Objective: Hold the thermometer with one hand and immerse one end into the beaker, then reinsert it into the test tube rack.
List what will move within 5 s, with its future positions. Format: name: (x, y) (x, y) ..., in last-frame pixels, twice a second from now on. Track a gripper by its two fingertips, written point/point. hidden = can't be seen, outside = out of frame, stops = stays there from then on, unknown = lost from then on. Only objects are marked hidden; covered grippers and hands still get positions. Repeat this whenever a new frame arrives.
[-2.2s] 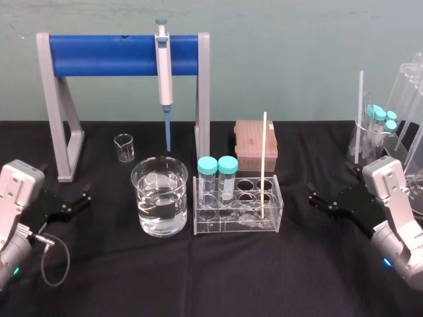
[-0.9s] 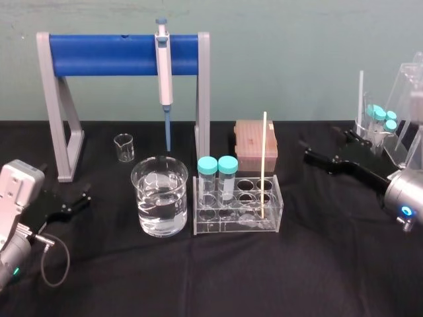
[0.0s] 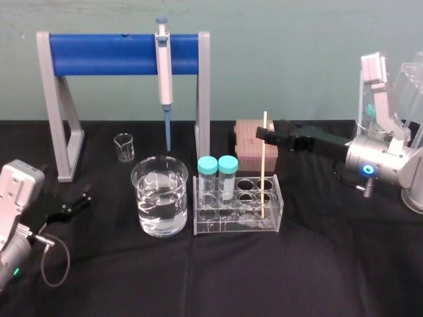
thin white thermometer: (264, 165) (264, 165) (264, 165) (264, 165) (264, 165) (263, 165) (263, 165) (263, 162) (266, 151) (272, 129) (273, 105)
robot's right gripper: (256, 131)/(279, 125) (251, 125)/(272, 125) (248, 129)/(270, 129) (243, 133)/(265, 131) (244, 133)/(265, 131) (248, 132)/(261, 131) (255, 132)/(258, 132) (256, 132)/(258, 132) (261, 117)/(263, 117) (267, 98)/(269, 97) (272, 76)/(274, 75)

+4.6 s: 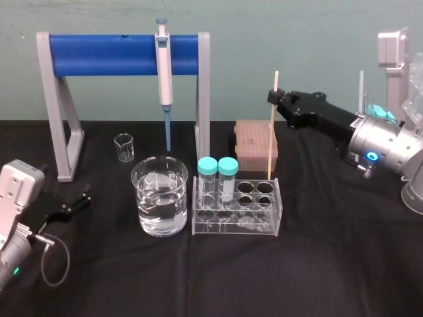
thin white thermometer: (273, 125) (273, 99) (232, 78) (177, 93) (152, 117) (149, 132) (150, 138) (151, 140) stops
robot's right gripper: (268, 95)/(270, 94) (273, 70)/(275, 69) (234, 39)/(236, 37) (170, 54)/(172, 52) (138, 82)/(140, 81) (135, 100)/(136, 98) (138, 108)/(140, 106) (138, 113)/(139, 111) stops

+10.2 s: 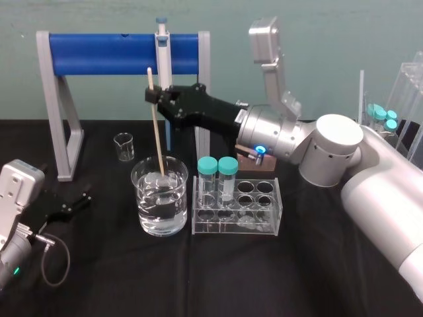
thin white thermometer: (156, 122) (185, 89) (246, 104) (272, 118) (268, 132) (264, 145) (261, 153) (264, 151) (262, 145) (259, 143) (258, 146)
robot's right gripper: (144, 96)/(145, 94) (175, 53)/(177, 52) (251, 69)/(253, 68) (270, 84)/(272, 83) (262, 99)/(264, 98) (259, 112)/(261, 111) (253, 124)/(255, 123) (257, 124)/(259, 122) (255, 117)/(257, 115) (253, 114)/(255, 113) (250, 117)/(252, 116)

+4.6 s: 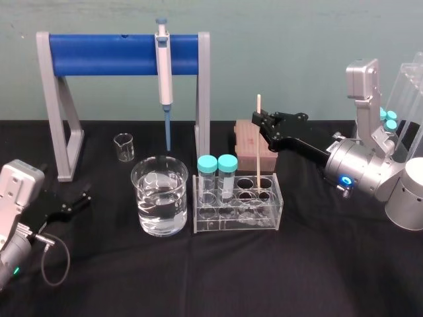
thin white thermometer: (258, 143) (258, 146) (258, 150) (258, 154) (260, 158) (261, 161) (262, 161) (264, 158) (265, 158) (261, 168) (261, 168)
robot's right gripper: (253, 114)/(255, 113) (249, 119)/(251, 117) (251, 121)/(253, 120) (251, 124)/(253, 123) (255, 127)/(257, 126) (255, 134)/(257, 133) (254, 134)/(257, 132) (246, 136)/(260, 127) (240, 140)/(267, 123) (240, 140)/(267, 123) (284, 139)/(316, 132)

